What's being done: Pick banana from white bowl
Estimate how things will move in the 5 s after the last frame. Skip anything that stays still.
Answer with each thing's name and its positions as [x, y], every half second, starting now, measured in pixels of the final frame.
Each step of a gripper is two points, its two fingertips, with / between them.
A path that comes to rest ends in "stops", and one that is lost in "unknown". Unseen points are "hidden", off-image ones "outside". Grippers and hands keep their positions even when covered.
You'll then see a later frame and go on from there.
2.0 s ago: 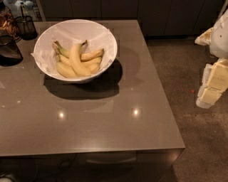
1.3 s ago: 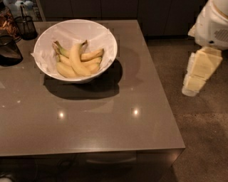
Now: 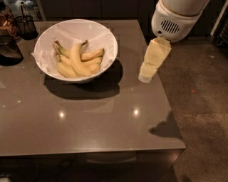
robot gripper: [144, 81]/[158, 29] [128, 79]/[143, 29] [115, 74]/[133, 27] [103, 68]/[124, 25] [90, 61]/[115, 23] [78, 59]/[109, 26] [64, 58]/[102, 24] [63, 59]/[95, 32] [63, 62]/[90, 39] [63, 65]/[88, 45] [65, 66]/[86, 50]

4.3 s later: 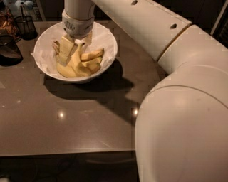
yellow banana: [77, 60] [77, 60] [77, 60] [77, 60] [77, 61] [77, 61] [78, 56] [82, 48] [83, 44] [82, 44] [79, 42]
robot gripper: [63, 65]/[88, 44] [65, 66]/[87, 48] [67, 67]/[85, 53] [68, 69]/[84, 57] [69, 70]/[83, 60] [71, 69]/[80, 61] [73, 66]/[81, 58] [79, 58]/[87, 49] [81, 55]/[88, 47] [80, 55]/[87, 46] [78, 54]/[85, 45]

